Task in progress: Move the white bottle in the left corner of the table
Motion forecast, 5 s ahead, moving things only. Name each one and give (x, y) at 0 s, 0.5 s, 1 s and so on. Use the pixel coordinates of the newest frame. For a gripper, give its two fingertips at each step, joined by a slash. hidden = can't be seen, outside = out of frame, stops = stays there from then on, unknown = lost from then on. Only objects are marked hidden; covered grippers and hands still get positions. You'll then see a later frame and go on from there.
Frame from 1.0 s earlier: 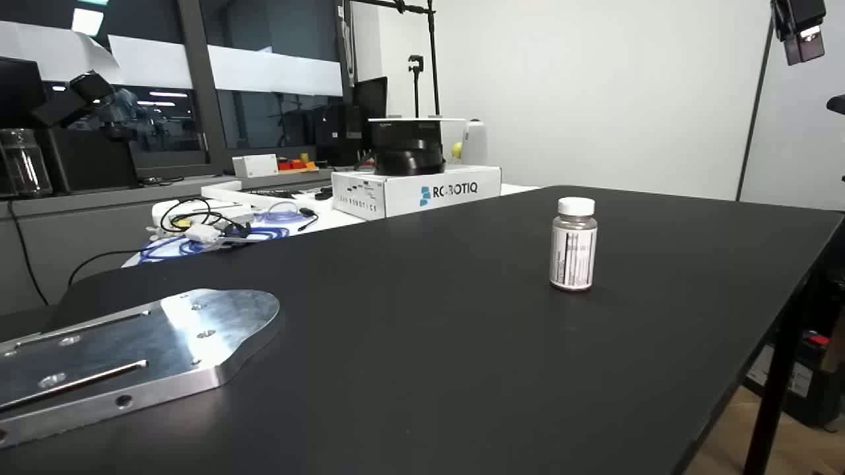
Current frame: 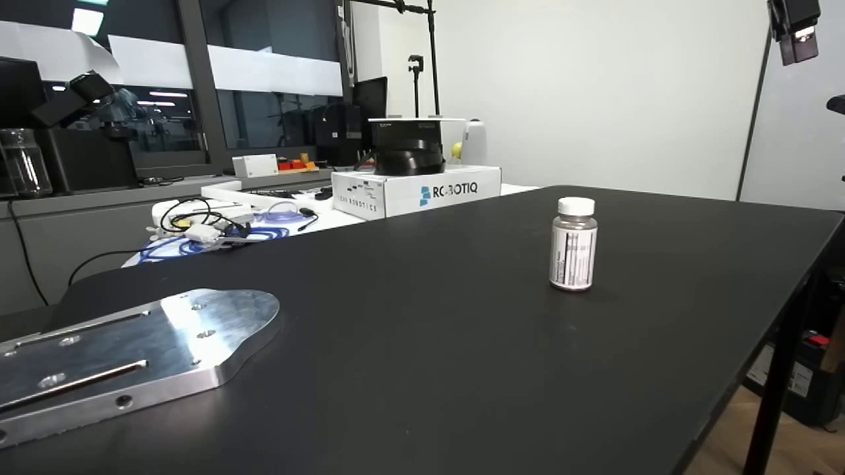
gripper: (791, 62)/(803, 60) (692, 45)/(695, 44) (595, 63)/(599, 68) (567, 103)/(580, 109) (567, 116)/(583, 123) (565, 126)/(582, 134) (567, 156)/(587, 165) (570, 178)/(592, 190) (564, 196)/(588, 210) (570, 217)/(585, 227) (566, 211)/(580, 220)

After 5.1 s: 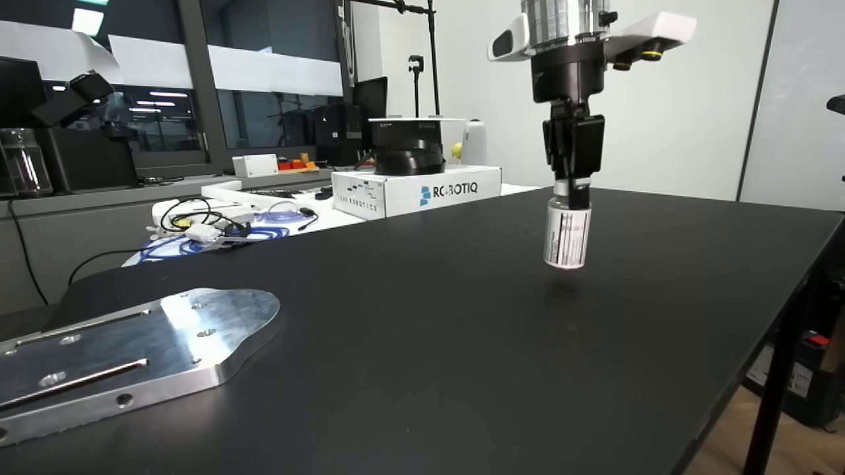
white pill bottle: (568, 224) (586, 174) (613, 147) (622, 140) (618, 143) (609, 149) (591, 162) (590, 170) (595, 176) (599, 182) (602, 187)
gripper: (565, 199)/(578, 207) (583, 151)/(596, 156) (612, 127)/(619, 133) (628, 119)/(633, 123) (628, 120)/(633, 124) (611, 130)/(611, 136) (592, 144)/(586, 148) (599, 152)/(592, 156) (602, 162)/(594, 166) (607, 172)/(599, 176) (602, 158)/(589, 164)

